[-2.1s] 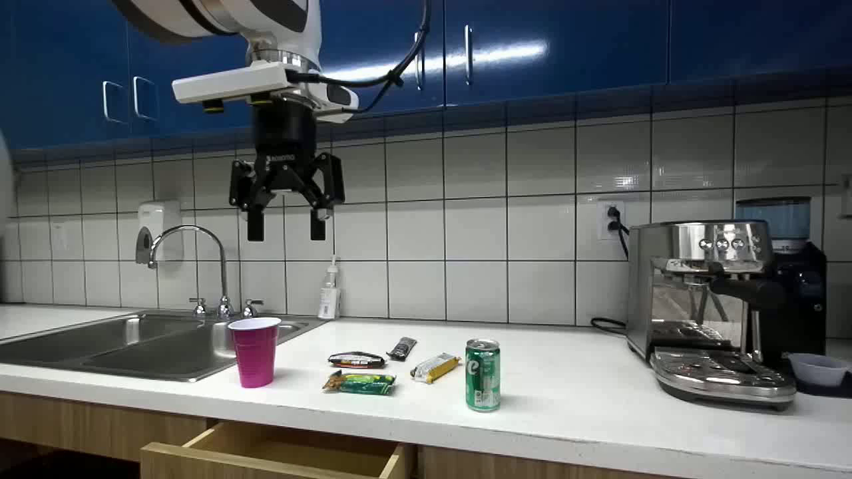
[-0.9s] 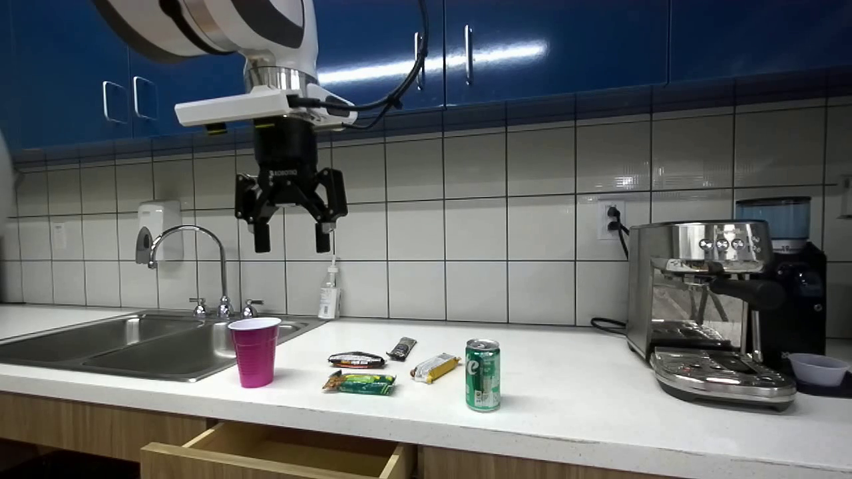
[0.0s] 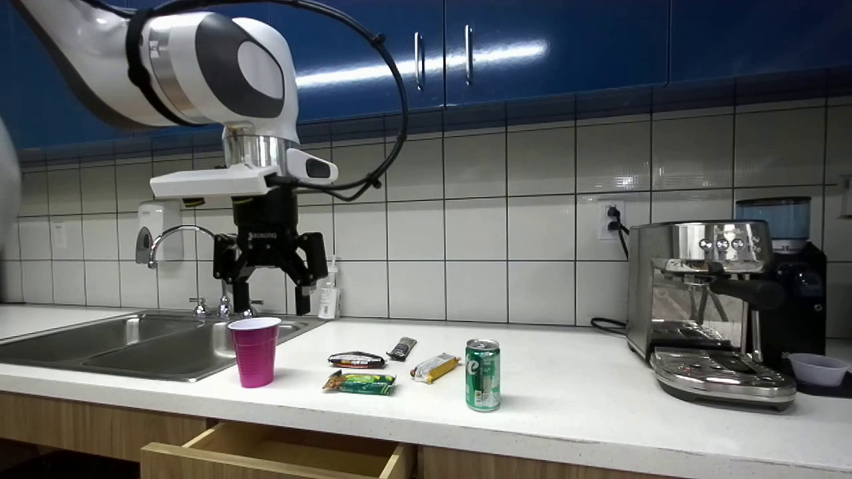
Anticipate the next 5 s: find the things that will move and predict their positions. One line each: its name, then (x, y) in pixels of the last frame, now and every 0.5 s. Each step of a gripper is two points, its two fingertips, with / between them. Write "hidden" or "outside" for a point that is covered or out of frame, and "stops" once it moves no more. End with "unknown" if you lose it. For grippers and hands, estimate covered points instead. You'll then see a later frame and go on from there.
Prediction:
gripper: (304, 313)/(245, 312) (293, 348)/(236, 346) (284, 381)/(228, 377) (285, 405)/(230, 399) (290, 423)/(236, 416) (297, 436)/(245, 432) (304, 448)/(255, 444) (304, 462)/(257, 457) stops

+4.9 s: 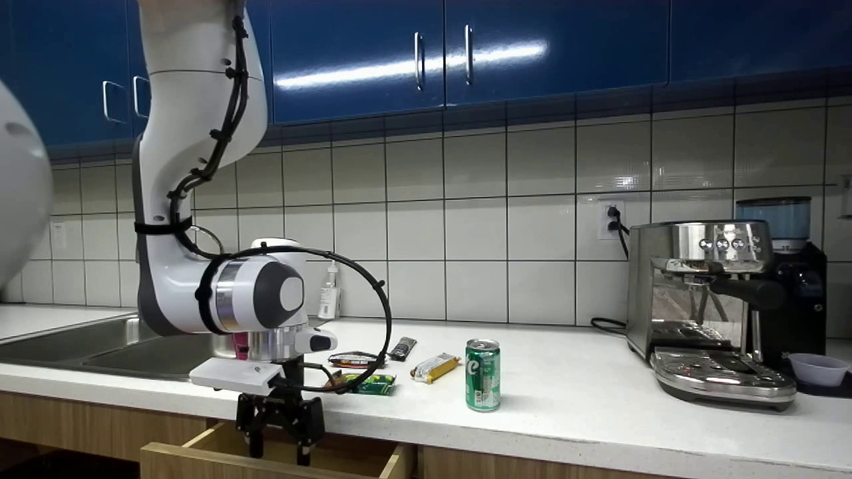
gripper: (302, 468)/(256, 460) (298, 471)/(253, 461) (292, 477)/(247, 467) outside outside outside outside outside (276, 442)/(227, 432) (294, 408)/(249, 396) (313, 386)/(272, 374)

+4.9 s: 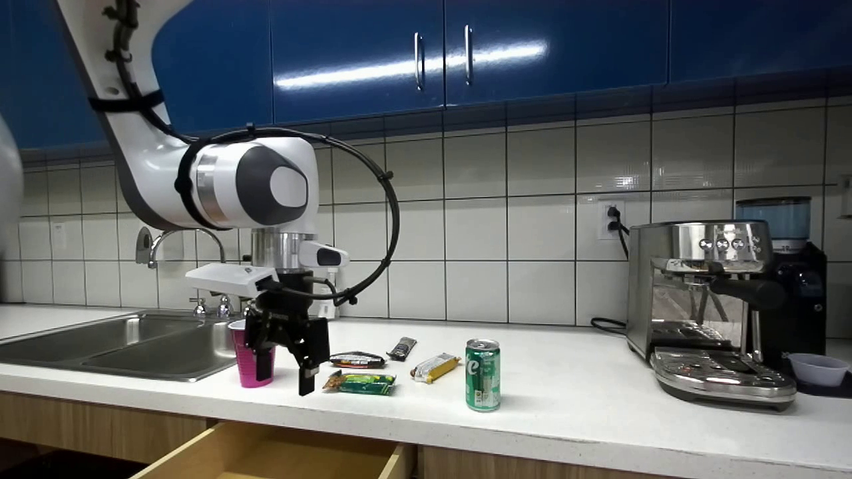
green snack bar: (361, 383) (361, 383) (361, 383) (361, 383) (361, 383) (361, 383) (361, 383) (360, 384) (354, 383) (334, 383) (309, 399)
gripper: (307, 393)/(264, 381) (326, 374)/(293, 360) (333, 370)/(316, 355) (346, 374)/(342, 357) (350, 380)/(352, 363) (353, 386)/(357, 369) (355, 391)/(361, 374) (358, 393)/(361, 384) (356, 392)/(359, 384) (336, 388)/(339, 379) (301, 403)/(305, 394)

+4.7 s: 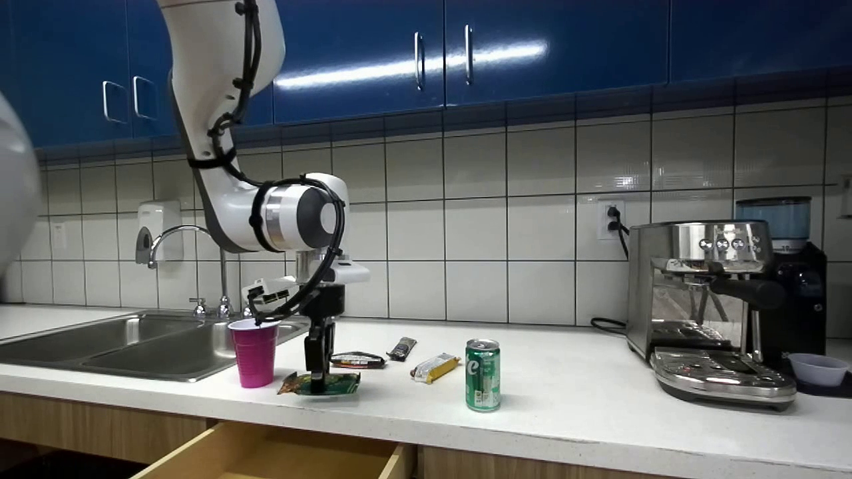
green snack bar: (321, 383) (299, 413) (278, 443) hidden hidden hidden hidden hidden hidden hidden hidden
gripper: (320, 392)/(323, 384) (287, 418)/(290, 408) (271, 457)/(274, 446) (270, 476)/(273, 464) outside outside outside outside/(305, 467) (301, 462)/(305, 437) (306, 413)/(308, 389) (306, 381)/(309, 358)

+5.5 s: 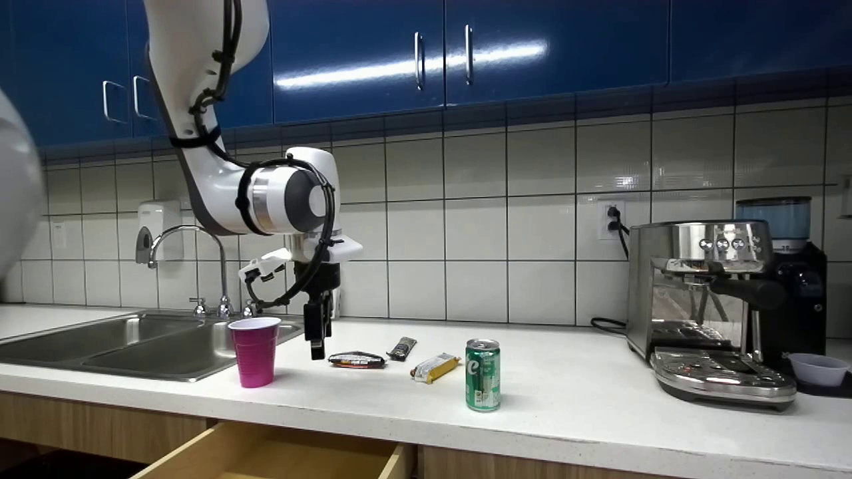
black and orange snack bar: (357, 359) (357, 359) (357, 359) (357, 359) (357, 359) (357, 359) (355, 358) (349, 360) (336, 366) (317, 377) (295, 394)
gripper: (321, 358)/(325, 337) (330, 356)/(336, 337) (338, 356)/(345, 338) (343, 361)/(351, 344) (344, 368)/(353, 352) (347, 373)/(354, 360) (351, 367)/(353, 363) (344, 367)/(346, 365) (331, 374)/(332, 371) (316, 380)/(318, 377) (288, 402)/(290, 399)

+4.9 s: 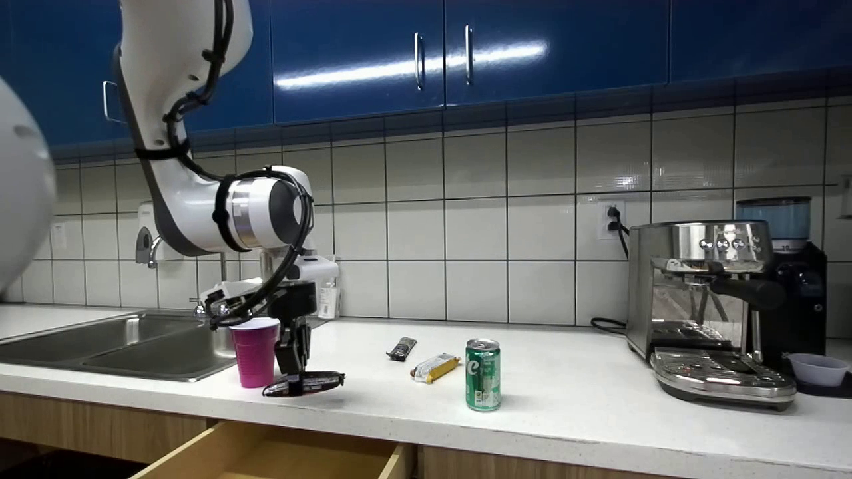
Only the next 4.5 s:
black and orange snack bar: (304, 385) (270, 419) (263, 456) hidden hidden hidden hidden hidden hidden hidden
gripper: (298, 394)/(300, 391) (263, 431)/(266, 427) (256, 471)/(258, 466) outside outside outside/(262, 469) (260, 471)/(270, 440) (270, 444)/(282, 413) (293, 408)/(305, 381) (315, 379)/(321, 355)

